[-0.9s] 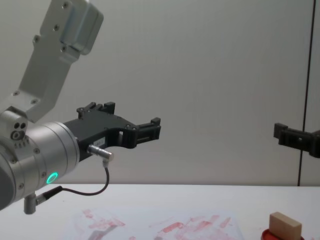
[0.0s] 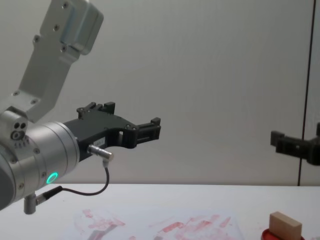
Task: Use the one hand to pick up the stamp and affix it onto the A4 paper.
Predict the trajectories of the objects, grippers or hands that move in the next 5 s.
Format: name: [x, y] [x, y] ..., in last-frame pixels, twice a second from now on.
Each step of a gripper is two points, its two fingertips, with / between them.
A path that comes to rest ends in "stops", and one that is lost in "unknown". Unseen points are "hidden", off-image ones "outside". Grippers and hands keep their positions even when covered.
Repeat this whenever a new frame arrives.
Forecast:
wooden block stamp: [285, 227] [285, 227] [285, 227] [285, 227] [285, 227] [273, 222] [259, 215] [245, 209] [238, 229] [236, 231] [238, 222]
right gripper: [274, 137]/[319, 128] [269, 175]/[310, 160] [267, 204]/[307, 188] [268, 224]/[305, 208] [271, 228]/[295, 217] [261, 222]/[279, 214] [248, 214]/[263, 207] [235, 206]/[247, 200] [229, 228]/[241, 222] [227, 230]/[240, 225] [229, 220]/[241, 214]

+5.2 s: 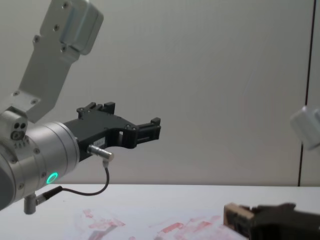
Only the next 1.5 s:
wooden block stamp: [238, 218] [265, 203] [281, 218] [281, 224]
right gripper: [230, 215]/[242, 210] [255, 200]/[269, 195] [271, 216]/[284, 211] [266, 221]/[287, 212]

